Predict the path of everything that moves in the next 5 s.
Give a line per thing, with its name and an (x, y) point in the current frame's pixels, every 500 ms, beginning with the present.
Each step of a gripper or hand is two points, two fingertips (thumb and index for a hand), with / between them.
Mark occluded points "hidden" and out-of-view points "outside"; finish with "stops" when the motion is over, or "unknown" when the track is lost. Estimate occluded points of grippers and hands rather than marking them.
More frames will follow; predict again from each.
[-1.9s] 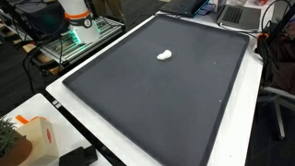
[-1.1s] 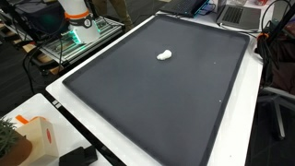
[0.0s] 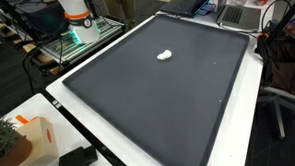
gripper: outside outside (143, 7)/(160, 1) (144, 13)/(161, 7) (153, 25)/(168, 16) (155, 33)/(168, 25) (154, 38)/(165, 31) (156, 37)/(167, 29) (156, 39)/(168, 32) (162, 37)/(175, 28) (163, 40)/(176, 32)

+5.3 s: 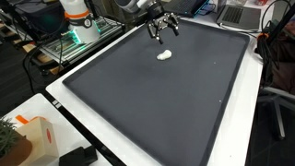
gripper: (162, 45)/(176, 37) (163, 45)/(177, 37) (164, 45)/(178, 37) (162, 47)/(176, 39) (162, 45)/(177, 38) (162, 46)/(177, 39) (162, 44)/(176, 37) (163, 45)/(176, 36) (160, 43)/(174, 35) (163, 52)/(178, 43) (165, 60)/(180, 52)

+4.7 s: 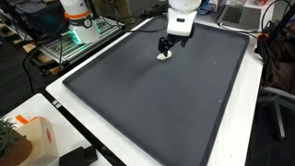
gripper: (164, 57)/(179, 48) (164, 58)/(179, 50) (161, 56)/(177, 49) (160, 56)/(175, 50) (159, 56)/(175, 51) (158, 58)/(173, 53) (154, 60)/(171, 53) (147, 41)/(162, 28) (131, 25)/(142, 11) (134, 28)/(144, 16) (134, 28)/(144, 15)

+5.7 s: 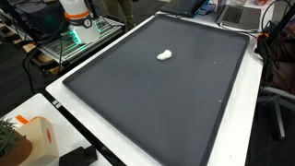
human hand: outside outside outside outside outside outside outside outside (154, 2)/(153, 10) (159, 1)/(155, 7) (162, 2)/(155, 5)
gripper: (134, 3)/outside outside (165, 2)/outside (152, 3)/outside (131, 0)/outside (130, 1)/outside outside outside outside outside outside

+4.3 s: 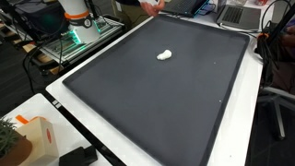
white plastic dough scraper: (148, 0) (147, 1) (146, 2) (145, 3) (145, 9) (144, 16) (146, 21) (158, 23) (163, 31) (165, 36) (165, 38)
gripper: outside outside outside outside outside (150, 15)/(150, 14) (143, 20)/(144, 20) (158, 21)/(159, 21) (165, 34)/(165, 33) (164, 36)/(165, 36) (165, 38)/(165, 38)

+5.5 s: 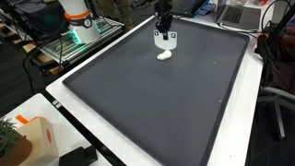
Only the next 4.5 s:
white plastic dough scraper: (165, 40) (167, 43) (167, 45) (167, 46) (166, 46) (164, 45) (162, 39) (162, 24) (161, 9) (159, 1)
gripper: (166, 40)/(166, 39) (168, 42)/(168, 42) (169, 44)/(169, 44) (168, 46)/(168, 46) (167, 46)/(168, 45) (163, 45)/(163, 45) (165, 46)/(166, 46) (165, 40)/(165, 40) (165, 12)/(165, 11) outside

